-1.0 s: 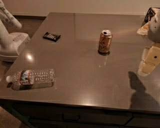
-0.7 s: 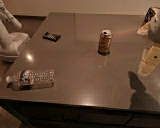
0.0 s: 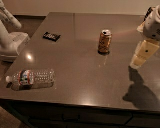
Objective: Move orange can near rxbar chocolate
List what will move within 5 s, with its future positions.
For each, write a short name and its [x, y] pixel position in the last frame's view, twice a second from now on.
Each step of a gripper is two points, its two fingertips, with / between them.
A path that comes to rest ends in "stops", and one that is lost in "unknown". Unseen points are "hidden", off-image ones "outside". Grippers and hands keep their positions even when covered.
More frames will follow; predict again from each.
orange soda can: [105, 42] [105, 42] [105, 42] [105, 42] [103, 40] [100, 38] [96, 35] [85, 33] [73, 31] [66, 32] [63, 33]
robot gripper with yellow fingers: [134, 67]/[138, 30] [121, 59]/[130, 30] [109, 51]/[122, 30] [103, 47]/[116, 28] [98, 43]/[109, 28] [94, 39]/[103, 27] [90, 34]/[96, 27] [79, 32]/[84, 24] [67, 29]/[71, 22] [60, 31]/[65, 24] [57, 33]/[62, 25]

